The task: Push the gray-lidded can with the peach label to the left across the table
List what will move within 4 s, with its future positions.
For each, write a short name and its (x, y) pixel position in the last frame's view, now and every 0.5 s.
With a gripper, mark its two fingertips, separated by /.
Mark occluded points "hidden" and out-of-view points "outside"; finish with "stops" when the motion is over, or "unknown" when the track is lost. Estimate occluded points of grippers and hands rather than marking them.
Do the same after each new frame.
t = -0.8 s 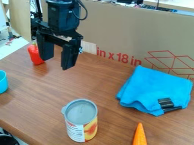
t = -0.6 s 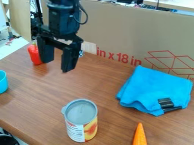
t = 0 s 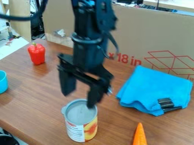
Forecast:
gray-lidded peach can: (81, 120) (79, 120) (70, 117) (61, 114) (52, 112) (35, 105) (30, 104) stops
black robot gripper: (69, 94)/(92, 106) (94, 114)/(120, 129) (86, 116)/(110, 129) (78, 118)/(101, 129) (69, 120)/(92, 129) (49, 104)/(71, 109) (40, 99)/(61, 104) (39, 93)/(60, 100) (51, 83)/(72, 91)

